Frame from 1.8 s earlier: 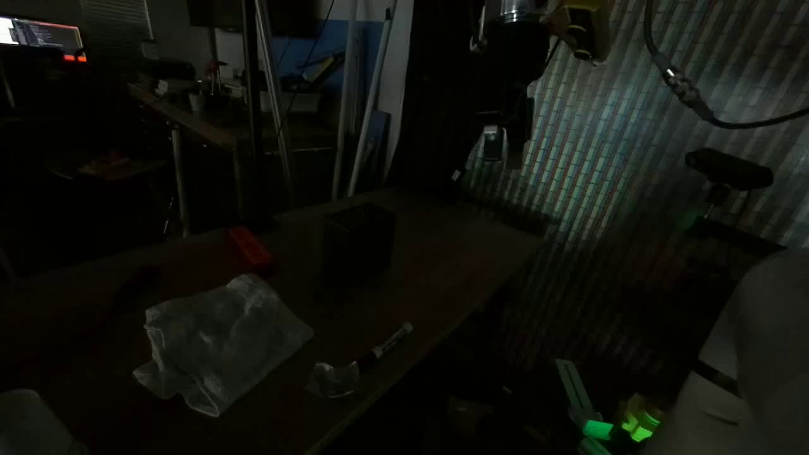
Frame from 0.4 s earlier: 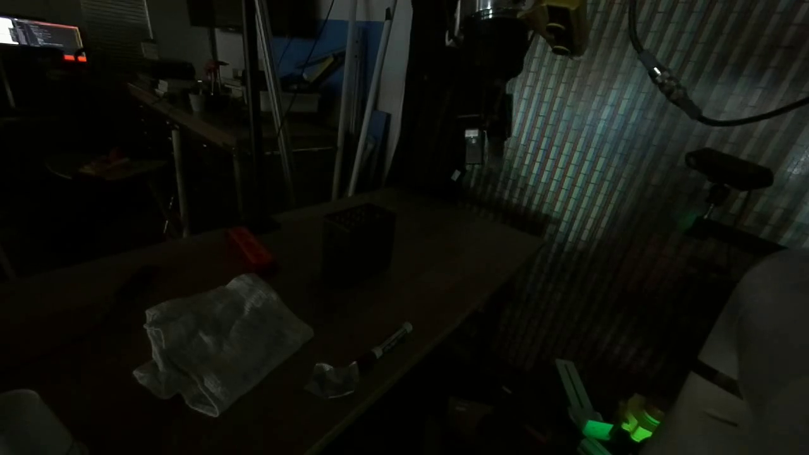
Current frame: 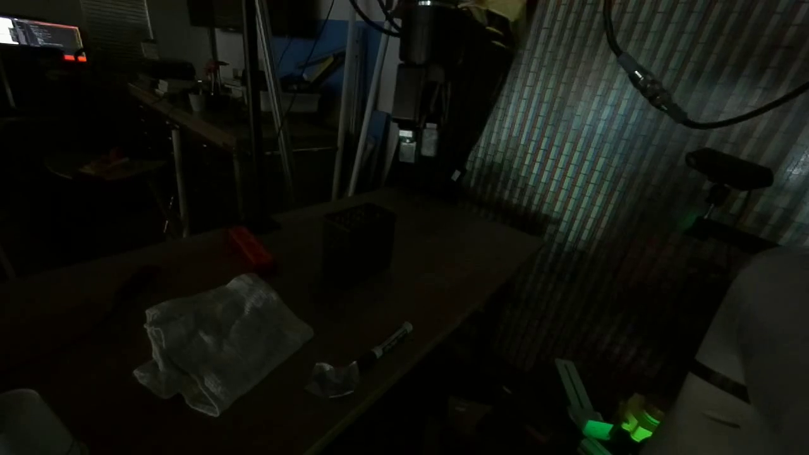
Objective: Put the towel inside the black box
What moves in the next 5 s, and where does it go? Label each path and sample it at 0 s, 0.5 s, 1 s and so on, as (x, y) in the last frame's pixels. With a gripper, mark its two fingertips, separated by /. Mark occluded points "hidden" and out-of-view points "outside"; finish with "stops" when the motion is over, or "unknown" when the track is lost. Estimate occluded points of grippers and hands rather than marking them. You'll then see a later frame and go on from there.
white towel: (222, 341) (222, 341) (222, 341) (222, 341) (222, 341) (223, 341) (226, 341) (238, 336) (265, 289) (309, 225) (347, 175)
black robot gripper: (407, 162)/(429, 157) (308, 142)/(337, 143) (248, 202)/(273, 196) (225, 258)/(256, 243) (217, 322)/(239, 300) (211, 339)/(227, 325) (212, 338)/(227, 331) (225, 325)/(239, 318) (247, 272)/(262, 265) (291, 201)/(304, 197) (329, 148)/(342, 148)

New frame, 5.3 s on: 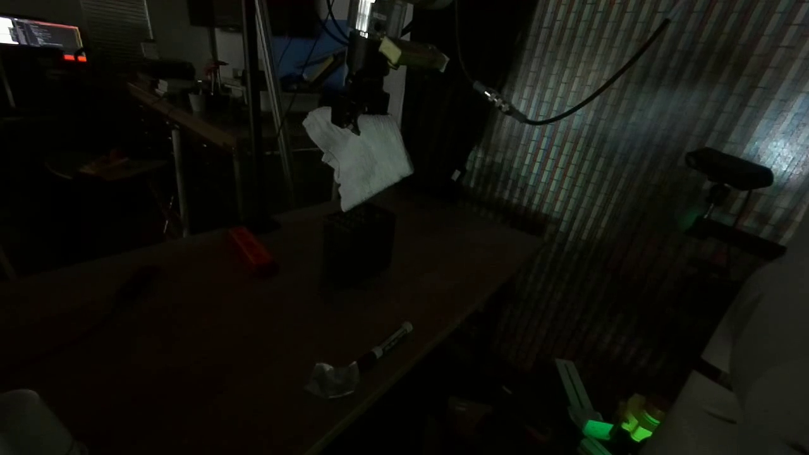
white towel: (360, 154) (359, 167) (358, 185) (357, 208) (355, 214) (358, 216) (355, 216) (359, 217) (372, 220) stops
black box: (359, 244) (359, 244) (358, 245) (357, 246) (356, 246) (357, 247) (353, 248) (357, 252) (369, 259) stops
black robot gripper: (343, 129)/(355, 130) (340, 143)/(352, 144) (338, 169)/(351, 169) (336, 200)/(349, 200) (331, 211)/(344, 210) (334, 222)/(348, 221) (334, 227)/(347, 227) (341, 227)/(355, 226) (356, 227)/(371, 224) (366, 217)/(383, 212) (370, 213)/(385, 207)

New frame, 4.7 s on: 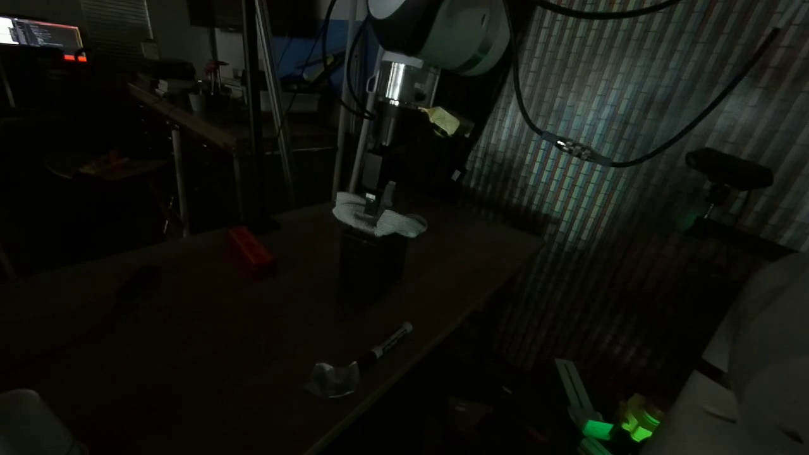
white towel: (377, 220) (377, 220) (377, 220) (375, 228) (371, 241) (368, 254) (372, 253) stops
black robot gripper: (369, 212)/(387, 206) (370, 214)/(384, 208) (371, 215)/(382, 210) (368, 229)/(377, 224) (362, 250)/(372, 246) (356, 272)/(367, 268) (371, 245)/(381, 241) (387, 214)/(396, 211) (377, 211)/(386, 207) (369, 221)/(378, 217) (364, 240)/(374, 236)

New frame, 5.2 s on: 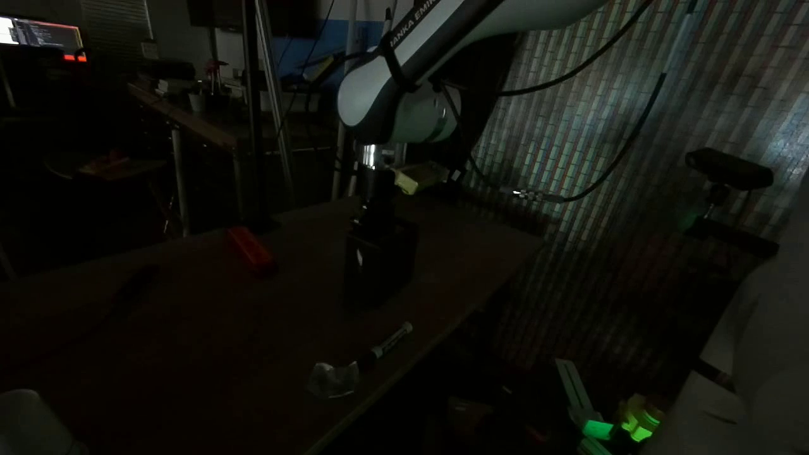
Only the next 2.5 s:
black robot gripper: (362, 249)/(372, 245) (357, 268)/(367, 264) (359, 270)/(369, 266) (376, 238)/(386, 235) (391, 224)/(400, 220) (404, 214)/(414, 210)

